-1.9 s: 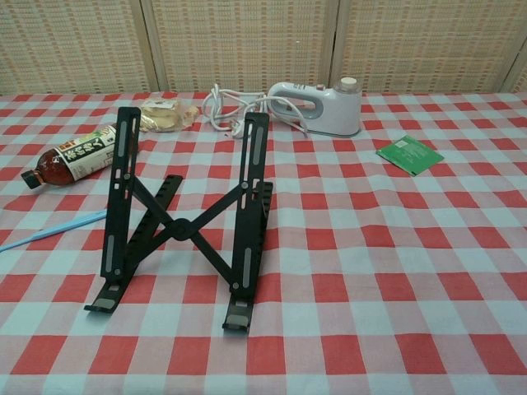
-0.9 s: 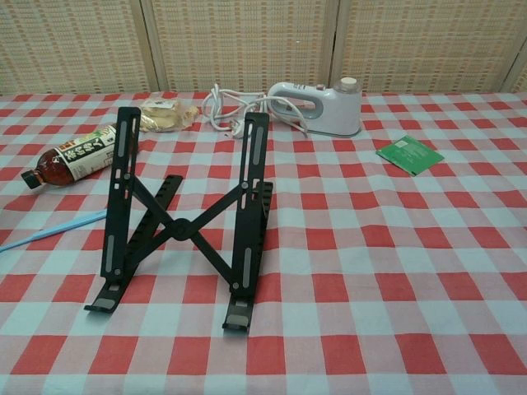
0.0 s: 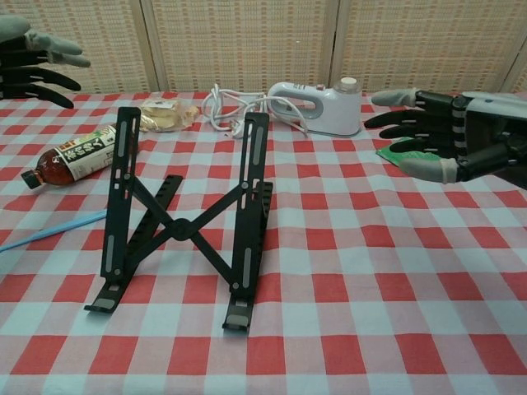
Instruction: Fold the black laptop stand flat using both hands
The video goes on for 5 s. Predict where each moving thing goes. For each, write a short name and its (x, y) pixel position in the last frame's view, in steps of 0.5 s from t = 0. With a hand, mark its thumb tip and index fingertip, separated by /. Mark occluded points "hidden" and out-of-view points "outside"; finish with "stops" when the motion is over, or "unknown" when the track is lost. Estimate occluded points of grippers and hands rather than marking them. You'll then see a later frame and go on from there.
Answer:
black laptop stand: (184, 219) (184, 219) (184, 219) (186, 221) (180, 222) (167, 231) (157, 237) stops
left robot hand: (29, 25)/(81, 51) (77, 49)/(121, 80) (101, 51)/(143, 83) (114, 42)/(162, 82) (73, 13)/(146, 66) (13, 7)/(109, 68) (0, 13)/(94, 79) (0, 18)/(98, 85) (0, 18)/(99, 84) (0, 16)/(95, 77) (17, 153)/(104, 128)
right robot hand: (399, 165)/(372, 100) (318, 177)/(304, 116) (283, 173)/(277, 116) (258, 163)/(253, 114) (246, 163)/(232, 107) (251, 177)/(219, 108) (246, 191)/(208, 115) (234, 229)/(199, 153) (241, 270)/(208, 200) (253, 254)/(219, 187) (267, 207)/(226, 140)

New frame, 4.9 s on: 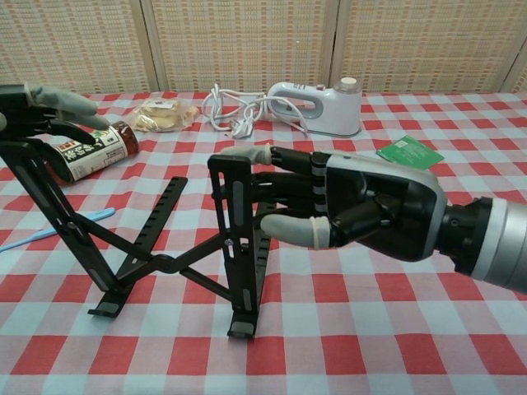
left robot hand: (4, 122)/(96, 109) (68, 278)/(137, 205) (100, 280)/(152, 215) (104, 276)/(151, 216) (108, 276)/(156, 217) (107, 276)/(154, 216) (107, 276)/(150, 225) (107, 279)/(150, 228) stops
right robot hand: (261, 223)/(221, 154) (290, 144)/(246, 82) (305, 144)/(265, 86) (308, 153)/(269, 96) (312, 157)/(274, 102) (312, 160)/(273, 104) (312, 194)/(273, 133) (299, 266)/(278, 230) (255, 281)/(259, 253) (245, 276)/(259, 260) (249, 273)/(264, 261)

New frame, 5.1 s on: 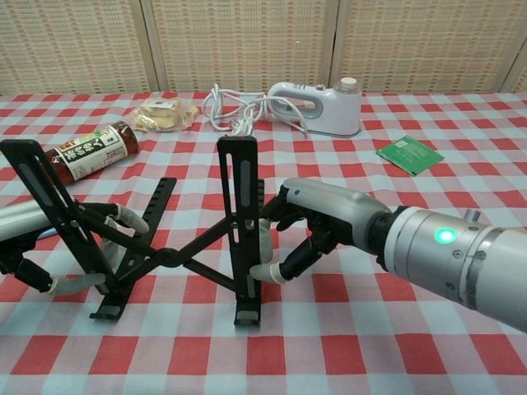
black laptop stand: (159, 233) (158, 235) (158, 234) (157, 231) (156, 230) (159, 233) (160, 234) (182, 239) (191, 246) stops
left robot hand: (105, 278)/(147, 230) (105, 280)/(148, 231) (103, 278)/(146, 230) (102, 279)/(145, 231) (102, 279)/(145, 231) (90, 272)/(136, 203) (49, 248)/(100, 171) (27, 221)/(77, 144) (49, 200)/(99, 132) (105, 204)/(155, 150) (125, 215)/(173, 163)
right robot hand: (250, 272)/(265, 261) (261, 282)/(263, 248) (249, 279)/(254, 245) (247, 271)/(251, 241) (245, 267)/(249, 239) (240, 272)/(228, 188) (222, 244)/(212, 138) (232, 178)/(231, 71) (258, 157)/(230, 36) (271, 217)/(186, 110) (261, 243)/(168, 162)

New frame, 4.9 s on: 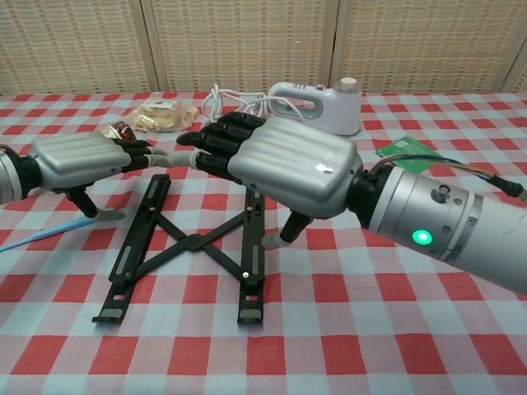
black laptop stand: (191, 246) (191, 246) (191, 246) (191, 246) (194, 246) (194, 247) (195, 247) (195, 246) (197, 252) (198, 256) (198, 257)
left robot hand: (124, 215)/(172, 162) (130, 216)/(179, 164) (134, 217)/(185, 167) (135, 219)/(186, 169) (136, 221)/(188, 170) (138, 223)/(190, 172) (141, 225)/(193, 172) (150, 226)/(200, 172) (162, 230)/(208, 174) (139, 216)/(184, 158) (100, 199)/(144, 137)
right robot hand: (262, 242)/(168, 159) (260, 249)/(166, 177) (256, 256)/(165, 195) (256, 259)/(167, 204) (266, 258)/(178, 198) (265, 261)/(174, 203) (262, 262)/(168, 205) (248, 259)/(154, 194) (232, 258)/(137, 188) (233, 256)/(132, 183) (252, 269)/(140, 219)

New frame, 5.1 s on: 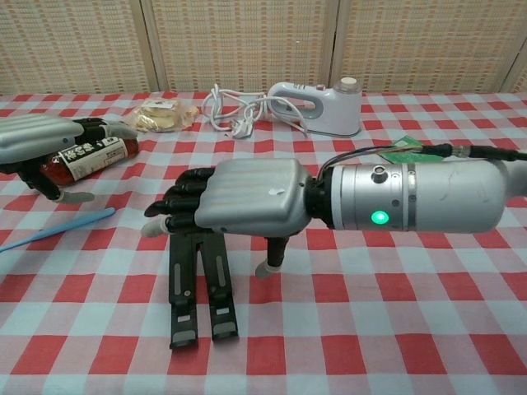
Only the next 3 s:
left robot hand: (93, 197)/(137, 134) (82, 194)/(123, 130) (77, 195)/(119, 130) (79, 197)/(120, 131) (78, 191)/(118, 126) (50, 175)/(83, 106) outside
right robot hand: (257, 274)/(142, 232) (231, 280)/(123, 261) (230, 282)/(135, 271) (229, 278)/(163, 272) (227, 269)/(138, 253) (266, 210)/(179, 163) (416, 156)/(359, 86)

